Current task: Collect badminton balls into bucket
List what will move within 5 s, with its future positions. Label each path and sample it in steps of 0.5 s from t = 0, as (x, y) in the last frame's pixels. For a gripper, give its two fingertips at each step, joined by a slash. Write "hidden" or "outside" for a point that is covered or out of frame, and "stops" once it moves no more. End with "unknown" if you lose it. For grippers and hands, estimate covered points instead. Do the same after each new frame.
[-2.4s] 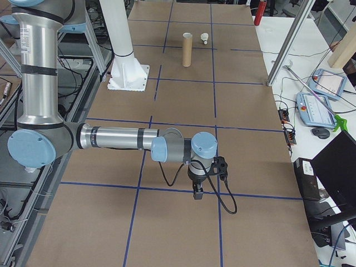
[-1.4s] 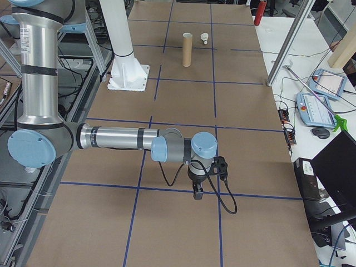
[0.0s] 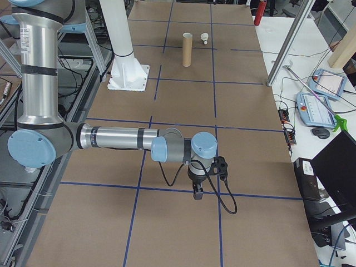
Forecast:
white shuttlecock: (205, 38) (205, 38) (205, 38) (205, 38) (203, 39) (203, 39) (203, 38) (204, 38) (204, 36) (206, 30) (207, 23)
right gripper: outside (212, 16)/(212, 14) (211, 26)/(211, 25) (208, 37)/(208, 35) (203, 36)/(202, 35) (202, 36)/(202, 34) (203, 36)/(203, 34) (204, 35)/(204, 34) (205, 32)/(205, 31) (207, 26)/(207, 25) (208, 19)/(208, 18)

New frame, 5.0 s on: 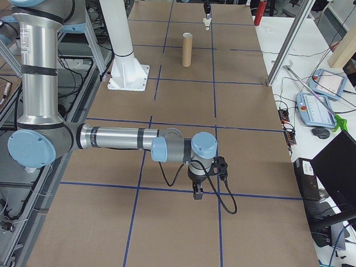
white shuttlecock: (207, 23) (205, 17) (203, 10) (200, 10) (193, 20) (188, 28) (188, 28) (188, 32) (188, 35) stops
right gripper: (208, 19)/(208, 18) (206, 13)/(206, 12) (205, 6)/(205, 5) (201, 7)/(201, 6) (196, 18)/(196, 17) (191, 27)/(191, 26) (191, 28)/(191, 26) (196, 25)/(196, 23) (200, 22)/(200, 20) (203, 21)/(203, 19) outside

